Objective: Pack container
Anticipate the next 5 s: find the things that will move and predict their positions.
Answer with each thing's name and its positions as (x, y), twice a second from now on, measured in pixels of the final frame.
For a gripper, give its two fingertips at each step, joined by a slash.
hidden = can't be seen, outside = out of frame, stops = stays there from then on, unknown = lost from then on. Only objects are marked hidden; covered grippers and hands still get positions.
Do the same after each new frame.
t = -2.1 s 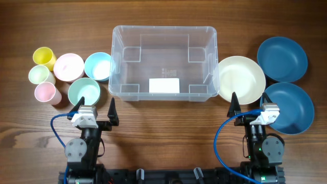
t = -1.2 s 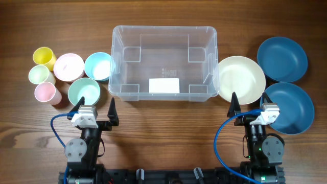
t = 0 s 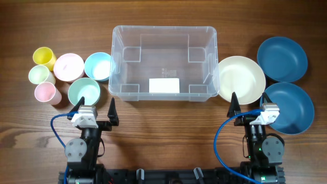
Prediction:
dark blue bowl: (287, 108) (287, 108) (287, 108) (287, 108) (287, 108) (287, 108) (287, 108) (287, 108) (287, 107) (284, 106) (282, 102)
cream bowl: (240, 80) (240, 80) (240, 80) (240, 80) (240, 80) (240, 80) (240, 80) (240, 80) (240, 80) (237, 77) (234, 73)
robot's right gripper: (235, 93)/(262, 93) (235, 94)/(259, 97) (260, 82)/(289, 93) (252, 82)/(280, 94) (284, 107)/(298, 134) (297, 117)/(307, 145) (297, 115)/(305, 142) (288, 117)/(295, 142) (285, 123)/(289, 138) (285, 130)/(285, 132) (290, 131)/(290, 131)

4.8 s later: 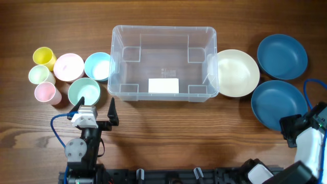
dark blue bowl: (279, 106) (285, 97) (286, 58) (226, 36) (174, 44) (175, 62) (178, 70) stops
robot's right gripper: (287, 130)/(287, 131) (297, 123)/(297, 123) (311, 75)/(311, 75) (242, 28)/(242, 28) (200, 40)/(201, 40) (198, 53)/(198, 53) (199, 61)/(202, 60) (199, 62)/(208, 59) (267, 58)/(283, 65) (262, 79)/(275, 89) (250, 86)/(261, 96)

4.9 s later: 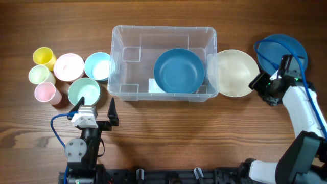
cream bowl: (234, 73) (234, 73) (232, 72) (237, 73) (242, 74) (247, 76) (253, 57) (204, 59) (180, 57) (178, 67) (177, 73)
robot's right gripper: (251, 85)/(263, 95) (250, 85)/(259, 94) (245, 84)/(251, 89) (249, 91)/(249, 91) (254, 97)/(254, 97) (272, 91)/(273, 91) (280, 72)/(280, 72) (232, 58)/(232, 58) (209, 50)/(209, 50) (200, 58)/(200, 58) (195, 61)/(209, 59)

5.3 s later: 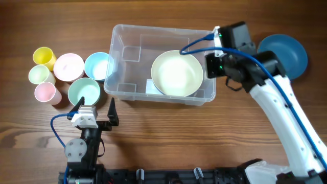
robot's right gripper: (210, 63)/(214, 63) (201, 90)/(201, 90) (194, 108)/(194, 108) (196, 104)/(196, 104) (199, 101)/(199, 101) (195, 104)/(195, 104) (235, 65)/(249, 66) (294, 56)/(309, 69) (289, 74)/(300, 88) (288, 73)/(297, 86) (289, 78)/(292, 83)

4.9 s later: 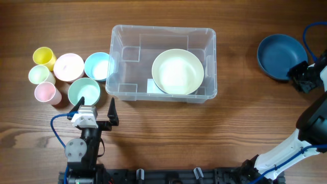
dark blue bowl: (282, 57) (274, 61) (282, 47) (267, 42) (217, 53) (178, 63) (177, 70) stops
robot's right gripper: (288, 76)/(293, 84) (290, 80)/(290, 81) (288, 77)/(288, 77) (298, 41)/(298, 41) (217, 42)/(217, 41) (203, 58)/(203, 58) (196, 61)/(207, 58) (237, 43)/(260, 46) (277, 48)/(308, 62) stops

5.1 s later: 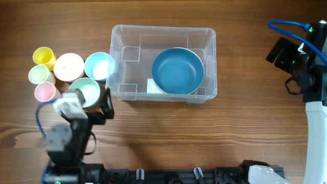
small mint green bowl: (84, 93) (84, 93) (84, 93) (84, 93) (84, 93) (84, 92) (84, 92) (85, 90) (87, 86) (112, 62) (141, 42)
robot's left gripper: (78, 89)/(107, 88) (57, 78)/(92, 72) (60, 105)/(83, 84) (65, 113)/(78, 88) (74, 116)/(80, 96) (77, 111)/(82, 97) (82, 106)/(82, 106) (83, 112)/(83, 112) (79, 107)/(80, 107) (100, 66)/(100, 66) (129, 45)/(129, 45)

